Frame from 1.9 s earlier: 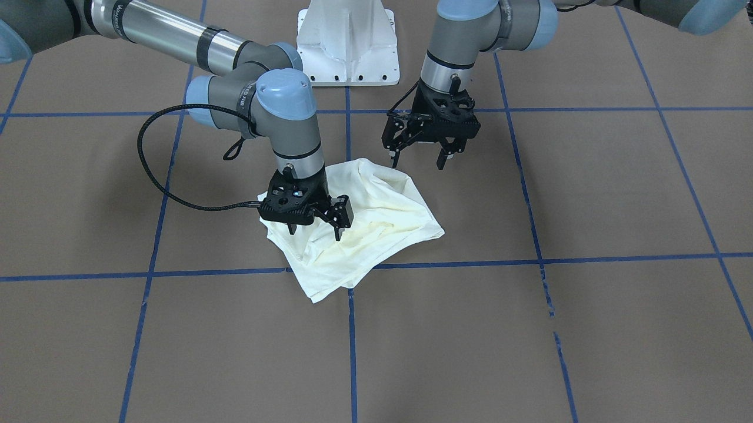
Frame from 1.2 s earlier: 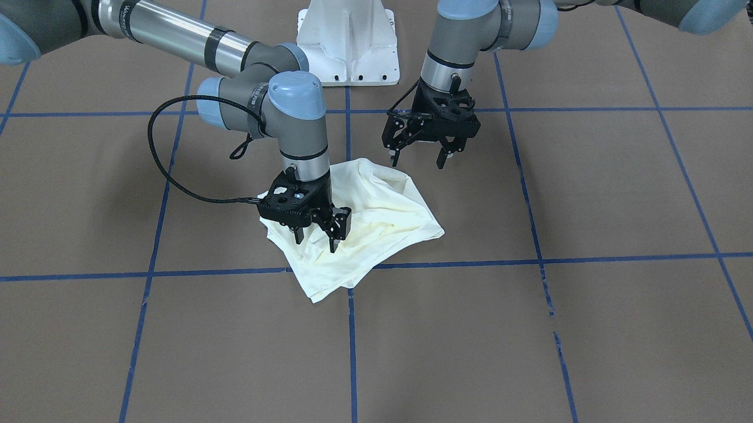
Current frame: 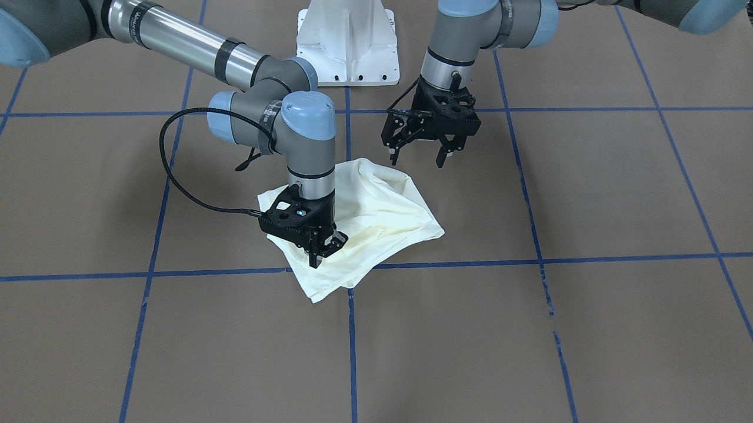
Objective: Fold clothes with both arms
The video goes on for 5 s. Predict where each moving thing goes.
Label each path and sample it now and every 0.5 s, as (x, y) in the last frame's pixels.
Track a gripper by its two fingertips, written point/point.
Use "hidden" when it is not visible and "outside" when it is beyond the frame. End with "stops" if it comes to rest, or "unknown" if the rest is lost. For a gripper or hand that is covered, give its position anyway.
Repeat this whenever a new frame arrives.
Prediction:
robot's left gripper: (437, 166)/(394, 163) (437, 165)/(394, 163) (436, 165)/(394, 162) (424, 172)/(384, 169) (406, 185)/(376, 185) (395, 183)/(367, 182) (386, 185)/(365, 185) (380, 192)/(367, 192) (376, 194)/(372, 194) (382, 189)/(382, 189) (380, 153)/(380, 153)
robot's right gripper: (315, 264)/(315, 264) (310, 282)/(310, 282) (307, 289)/(303, 288) (337, 292)/(304, 282) (310, 285)/(261, 278) (290, 279)/(240, 275) (287, 280)/(238, 275) stops

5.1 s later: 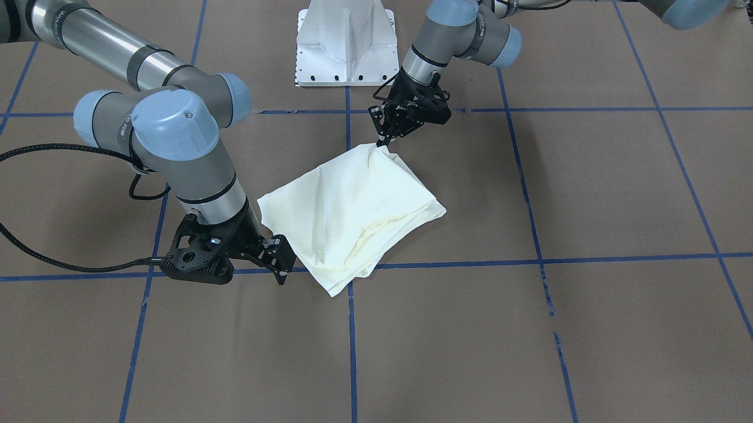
robot's left gripper: (380, 150)/(380, 150) (390, 143)/(389, 143) (394, 120)/(367, 115) (381, 128)/(347, 124) (379, 146)/(345, 146) (389, 155)/(356, 157) (389, 153)/(355, 154) (425, 146)/(385, 141) (544, 151)/(495, 140) (740, 140)/(678, 126) outside/(744, 119)
robot's right gripper: (281, 280)/(233, 275) (281, 280)/(233, 275) (281, 281)/(233, 275) (281, 281)/(233, 275) (281, 280)/(233, 275) (279, 280)/(231, 275) (277, 280)/(229, 275) (249, 280)/(200, 277) (102, 269)/(43, 276) outside outside

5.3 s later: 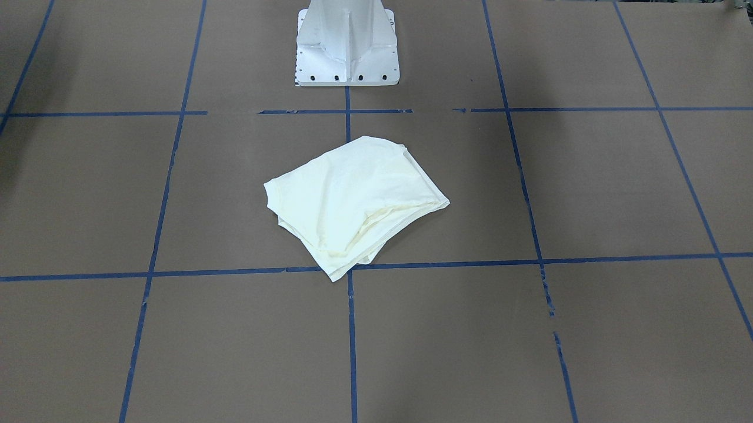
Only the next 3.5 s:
robot's left gripper: outside outside outside stops

